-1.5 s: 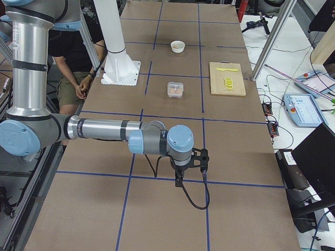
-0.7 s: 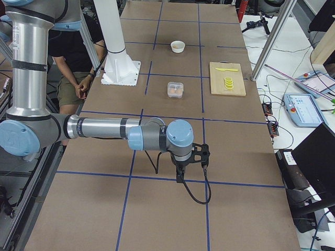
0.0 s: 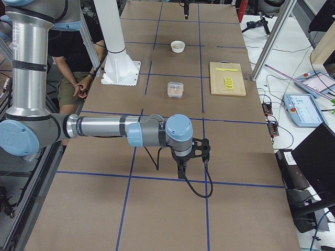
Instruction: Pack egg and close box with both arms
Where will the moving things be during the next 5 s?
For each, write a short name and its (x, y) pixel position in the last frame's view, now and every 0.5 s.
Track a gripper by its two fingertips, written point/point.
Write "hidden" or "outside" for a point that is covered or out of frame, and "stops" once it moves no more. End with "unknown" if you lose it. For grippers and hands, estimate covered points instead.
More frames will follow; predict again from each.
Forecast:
robot's left gripper: (186, 19)/(185, 23) (179, 31)/(179, 35) (178, 40)/(177, 44) (177, 44)/(175, 48) (176, 46)/(174, 50) (175, 46)/(174, 50) (175, 48)/(173, 52) (174, 48)/(173, 52) (175, 48)/(173, 51) (177, 43)/(176, 46) (181, 48)/(181, 50)

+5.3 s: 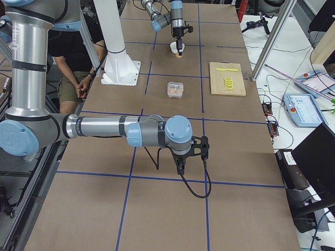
brown egg: (179, 55) (177, 68) (175, 81) (174, 84) (174, 85) (173, 86) hidden hidden hidden (174, 86) (174, 86)
robot's left gripper: (178, 62)/(179, 62) (175, 79)/(175, 78) (174, 84)/(175, 84) (178, 82)/(179, 81) (182, 74)/(184, 74) (184, 54)/(186, 55) (193, 30)/(197, 32) (200, 17)/(202, 21) (203, 13)/(203, 17) (202, 13)/(202, 17) (201, 6)/(200, 11)
robot's right gripper: (182, 150)/(182, 170) (182, 150)/(181, 169) (181, 150)/(180, 169) (181, 150)/(180, 169) (183, 143)/(182, 162) (186, 116)/(183, 132) (177, 105)/(176, 110) (169, 99)/(169, 99) (172, 83)/(172, 83) (176, 67)/(176, 70) (184, 63)/(183, 74)

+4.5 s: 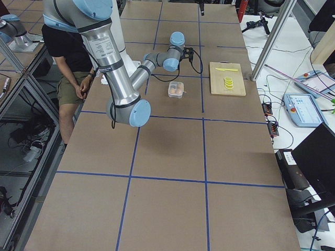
robot's left gripper: (201, 13)/(202, 17) (201, 6)/(200, 11) outside/(201, 3) outside/(197, 0) outside/(190, 1) outside/(187, 2) outside/(186, 2) outside/(186, 1) outside/(189, 1) stops
robot's right gripper: (176, 67)/(176, 70) (185, 63)/(183, 74) (191, 83)/(193, 93) (188, 125)/(193, 140) (176, 153)/(178, 171) (173, 162)/(174, 181) (172, 168)/(171, 187) (175, 165)/(174, 185) (176, 162)/(176, 182) stops

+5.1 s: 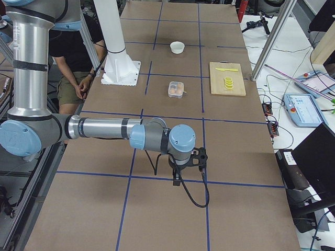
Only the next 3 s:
robot's right gripper: (176, 162)/(176, 181) (177, 162)/(176, 181) (182, 159)/(181, 178) (184, 159)/(183, 179) stops

